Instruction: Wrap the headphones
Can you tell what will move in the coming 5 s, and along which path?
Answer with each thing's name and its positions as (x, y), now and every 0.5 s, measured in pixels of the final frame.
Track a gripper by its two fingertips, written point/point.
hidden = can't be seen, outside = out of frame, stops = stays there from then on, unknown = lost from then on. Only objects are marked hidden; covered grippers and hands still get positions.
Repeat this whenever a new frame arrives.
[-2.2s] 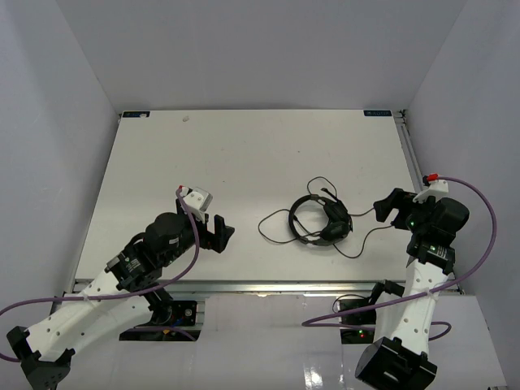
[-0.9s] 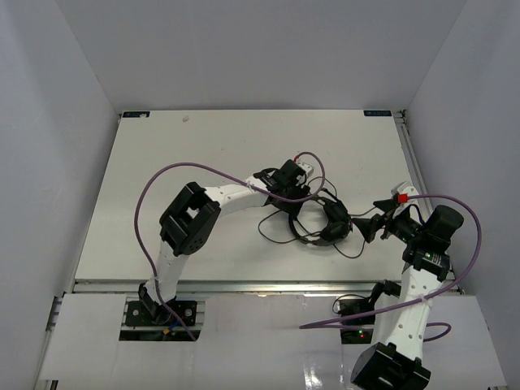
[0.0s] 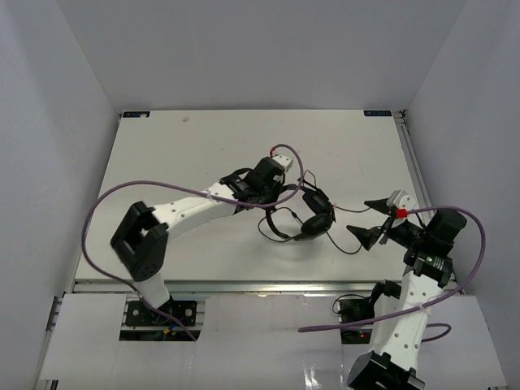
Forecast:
black headphones: (301, 211) (280, 204) (265, 197) (268, 176) (256, 145) (245, 110) (241, 85) (227, 91) (246, 113) (267, 147) (290, 207)
thin black headphone cable: (323, 225) (320, 224) (315, 222) (312, 219) (311, 214) (303, 205) (292, 193) (290, 189) (297, 189) (299, 195) (302, 208)
robot's left gripper: (272, 202)/(273, 203) (232, 194)/(233, 194) (231, 193)/(233, 193) (238, 172)/(240, 172) (221, 146)/(222, 146) (202, 116)/(203, 115) (208, 107)/(210, 106) (196, 109)/(197, 109) (207, 122)/(208, 122) (233, 148)/(234, 148) (261, 196)/(262, 197)
robot's right gripper: (347, 224)/(364, 201) (335, 205)/(344, 179) (305, 203)/(307, 178) (283, 205)/(283, 180) (283, 207)/(282, 197) (288, 208)/(288, 207) (309, 184)/(309, 184) (326, 180)/(326, 179) (333, 170)/(333, 170) (327, 148)/(327, 148) (309, 137)/(309, 137)

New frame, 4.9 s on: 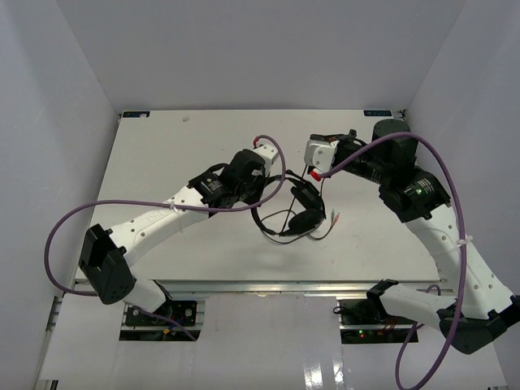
black headphones: (289, 205) (296, 222) (298, 227) (290, 223) (292, 215) (301, 197) (305, 182) (289, 149) (264, 113) (228, 93) (221, 91)
thin black headphone cable: (302, 208) (300, 210) (299, 213) (296, 213) (297, 211) (297, 206) (298, 200) (292, 186) (283, 172) (266, 171) (268, 172)
robot's left gripper: (259, 192)/(260, 193) (271, 206)/(272, 207) (273, 209)/(274, 210) (262, 203)/(263, 204) (264, 196)/(265, 197) (271, 179)/(272, 180) (273, 166)/(274, 167) (257, 136)/(258, 137) (217, 104)/(219, 104) (175, 92)/(177, 92) (164, 92)/(166, 91)
robot's right gripper: (311, 137)/(311, 136) (302, 138)/(302, 138) (301, 147)/(301, 146) (308, 148)/(308, 147) (304, 162)/(305, 162) (289, 174)/(289, 173) (277, 178)/(277, 177) (265, 205)/(265, 204) (270, 227)/(270, 226) (286, 230)/(286, 230) (314, 211)/(314, 211)

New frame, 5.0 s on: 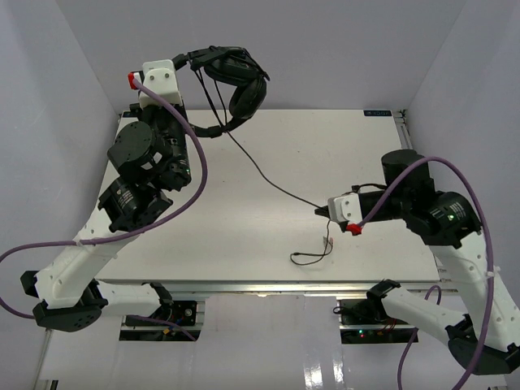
black headphones: (221, 91) (236, 114) (260, 177) (281, 216) (287, 221) (290, 228) (288, 224) (293, 209) (307, 181) (299, 142) (252, 89)
thin black headphone cable: (268, 172) (293, 169) (303, 188) (294, 193) (296, 192) (297, 200) (294, 204) (293, 203) (300, 188) (294, 160) (264, 133)
robot's left gripper: (164, 92)/(166, 91) (198, 121)/(199, 121) (229, 178)/(230, 178) (253, 202)/(254, 202) (259, 207)/(260, 208) (264, 212)/(265, 212) (256, 209)/(257, 209) (262, 186)/(263, 187) (274, 165)/(275, 166) (257, 128)/(258, 128) (193, 86)/(195, 86)
robot's right gripper: (314, 211)/(314, 211) (332, 173)/(332, 172) (311, 136)/(311, 135) (289, 126)/(289, 126) (283, 127)/(283, 126) (283, 134)/(283, 134) (305, 145)/(305, 145) (295, 170)/(295, 170) (280, 182)/(280, 181) (276, 201)/(276, 200) (283, 222)/(283, 222)

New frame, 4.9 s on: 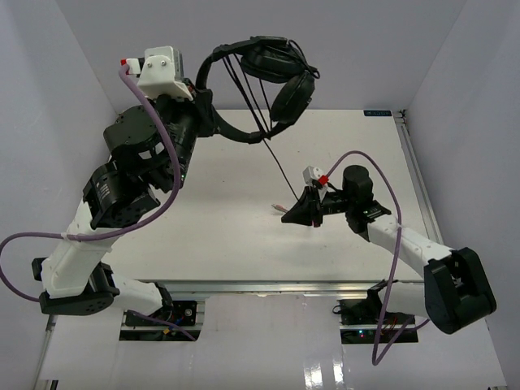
black headphones: (257, 89) (223, 86) (243, 118) (285, 205) (294, 228) (308, 220) (313, 202) (313, 207) (313, 225) (306, 230) (307, 230)
thin black headphone cable: (264, 130) (263, 155) (283, 167) (319, 200) (313, 208) (317, 212) (325, 204) (321, 207) (316, 218) (310, 219) (311, 218)
robot's left gripper: (207, 90)/(209, 89) (163, 86)/(165, 86) (200, 102)/(202, 102) (260, 190)/(261, 191) (267, 211)/(268, 212) (279, 210)/(280, 210) (285, 194)/(286, 194) (283, 198)/(284, 199) (284, 218)/(285, 219) stops
robot's right gripper: (281, 219)/(281, 219) (305, 231)/(305, 230) (336, 198)/(336, 197) (336, 150)/(336, 150) (317, 144)/(317, 143) (313, 153)/(313, 153) (313, 184)/(313, 184) (309, 170)/(309, 169) (303, 155)/(303, 154) (301, 141)/(302, 140) (297, 142)/(297, 141)

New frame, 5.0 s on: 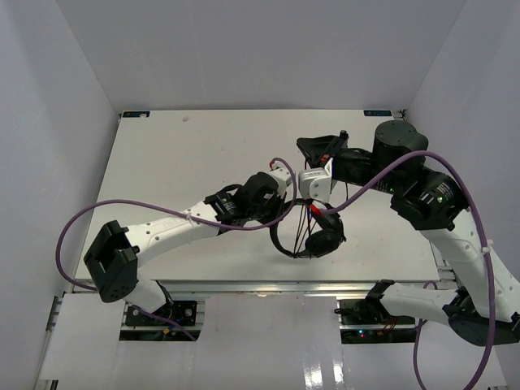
black headphones: (307, 229) (305, 235) (303, 237) (306, 235) (306, 231) (312, 231) (302, 226) (303, 227) (311, 211) (316, 202) (317, 198)
thin black headphone cable: (311, 218) (307, 226) (305, 225) (306, 220) (308, 214) (307, 214) (304, 211) (301, 219) (303, 214) (305, 209) (305, 205)
robot's left gripper: (281, 216)/(282, 217) (279, 222)/(280, 222) (278, 221)/(279, 222) (283, 221)/(284, 222) (282, 216)/(283, 217) (288, 214)/(289, 215) (276, 209)/(277, 210) (277, 210)/(278, 211) (281, 195)/(283, 196) (284, 191)/(285, 191) (283, 187)/(285, 187)
robot's right gripper: (297, 142)/(297, 141) (299, 141)/(299, 140) (298, 133)/(298, 132) (295, 132)/(295, 131) (300, 131)/(300, 131) (296, 139)/(296, 139) (308, 145)/(308, 145) (299, 170)/(299, 170) (289, 186)/(289, 185) (287, 190)/(287, 187) (287, 198)/(288, 189)

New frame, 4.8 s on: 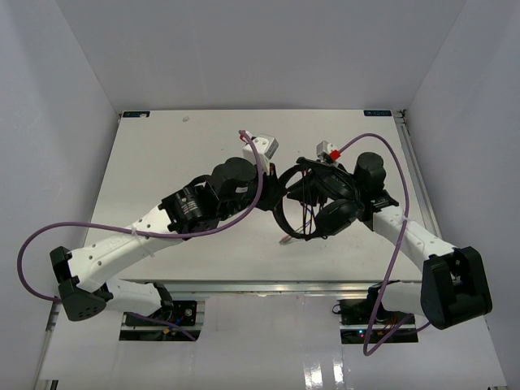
black headphones: (318, 200) (315, 194) (313, 193) (312, 192) (307, 187) (305, 184) (291, 175) (275, 158) (260, 148) (262, 150) (278, 181)
thin black headphone cable: (306, 207) (303, 200) (302, 198) (300, 196) (290, 191) (285, 188) (282, 181) (274, 168) (266, 160) (268, 162) (283, 186)
robot's left gripper: (284, 189)/(286, 189) (281, 185)/(283, 185) (280, 184)/(281, 185) (278, 181)/(279, 181) (272, 177)/(273, 178) (268, 174)/(270, 174) (265, 172)/(266, 172) (239, 160)/(240, 160) (226, 155)/(227, 155) (225, 158)/(227, 158) (244, 179)/(245, 179)
robot's right gripper: (287, 194)/(287, 188) (287, 204)/(289, 188) (287, 211)/(286, 193) (287, 213)/(286, 196) (288, 217)/(287, 202) (280, 224)/(278, 215) (278, 216)/(278, 215) (287, 219)/(287, 218) (308, 207)/(308, 206) (311, 200)/(311, 200) (311, 192)/(311, 192)

